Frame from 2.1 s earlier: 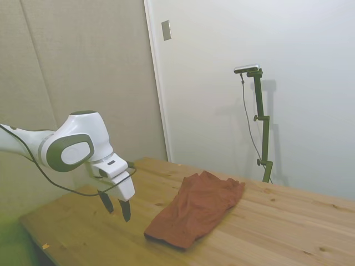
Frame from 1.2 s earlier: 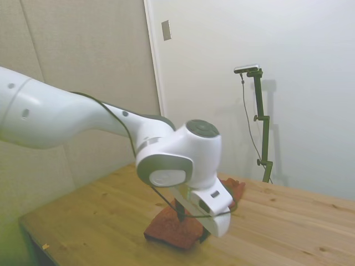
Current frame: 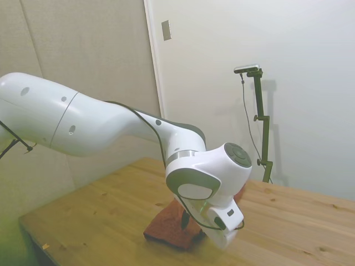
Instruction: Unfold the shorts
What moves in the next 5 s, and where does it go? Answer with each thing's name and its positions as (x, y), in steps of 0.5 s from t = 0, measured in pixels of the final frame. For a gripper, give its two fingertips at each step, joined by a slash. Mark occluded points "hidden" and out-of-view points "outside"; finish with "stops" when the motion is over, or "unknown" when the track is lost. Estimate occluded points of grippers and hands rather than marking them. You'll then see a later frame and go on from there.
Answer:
rust-red shorts: (195, 209) (195, 209) (194, 210) (193, 210) (192, 210) (189, 208) (184, 209) stops
gripper: (195, 241)/(185, 228) (191, 242)/(188, 238) (189, 235)/(189, 235) (179, 215)/(179, 215) (168, 204)/(168, 204) (151, 195)/(151, 195) (134, 197)/(134, 197) (126, 198)/(121, 196) (174, 185)/(162, 181) (236, 198)/(221, 185) (234, 195)/(224, 179)

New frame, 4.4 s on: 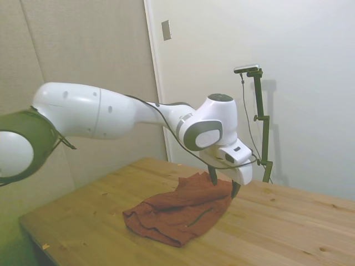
rust-red shorts: (183, 210) (183, 210) (183, 210) (183, 210) (183, 210) (183, 209) (182, 208) (181, 206) (180, 204) stops
gripper: (233, 196)/(216, 184) (236, 195)/(226, 179) (225, 198)/(216, 182) (222, 198)/(214, 183) (222, 196)/(218, 188) (218, 189)/(217, 187) (199, 172)/(199, 172) (182, 162)/(182, 162) (171, 161)/(171, 161) (164, 162)/(164, 162) (164, 159)/(161, 155)

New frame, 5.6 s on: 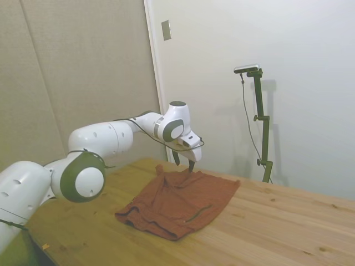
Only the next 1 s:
gripper: (190, 171)/(180, 165) (181, 163)/(168, 160) (163, 165)/(150, 161)

